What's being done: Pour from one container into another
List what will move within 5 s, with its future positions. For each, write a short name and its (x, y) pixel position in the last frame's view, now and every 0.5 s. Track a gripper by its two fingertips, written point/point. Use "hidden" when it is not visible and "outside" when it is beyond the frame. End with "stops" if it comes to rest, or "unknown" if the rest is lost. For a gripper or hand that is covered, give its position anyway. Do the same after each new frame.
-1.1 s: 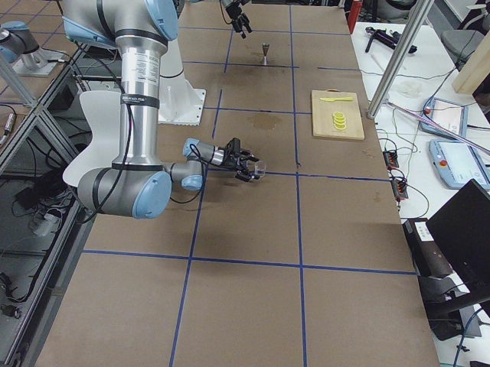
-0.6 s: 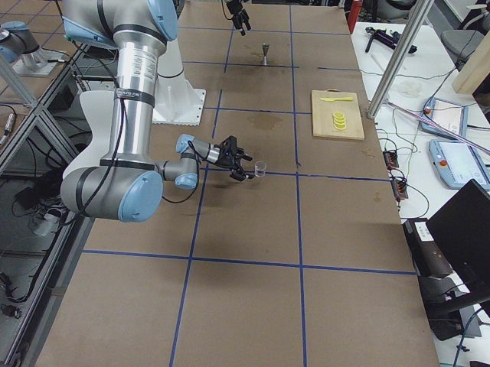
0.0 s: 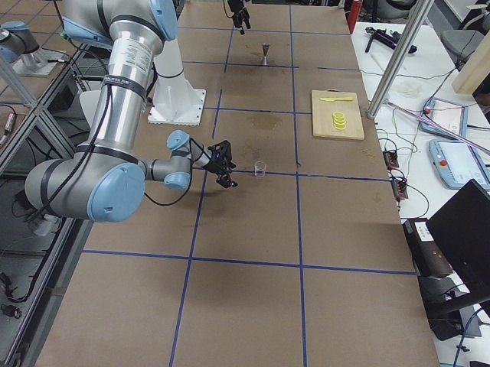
robot's left gripper: (251, 31)/(245, 36) (258, 23)/(251, 29) (270, 15)/(262, 22) (286, 6)/(278, 14) outside/(290, 3) outside outside/(282, 1) outside stops
robot's right gripper: (235, 168)/(236, 185) (225, 161)/(225, 177) (228, 161)/(228, 177) (240, 169)/(245, 187) (258, 193)/(265, 217) (259, 214)/(266, 239) (263, 218)/(266, 243) (264, 216)/(265, 242) (264, 216)/(264, 243) (263, 223)/(262, 250) (263, 225)/(262, 253)

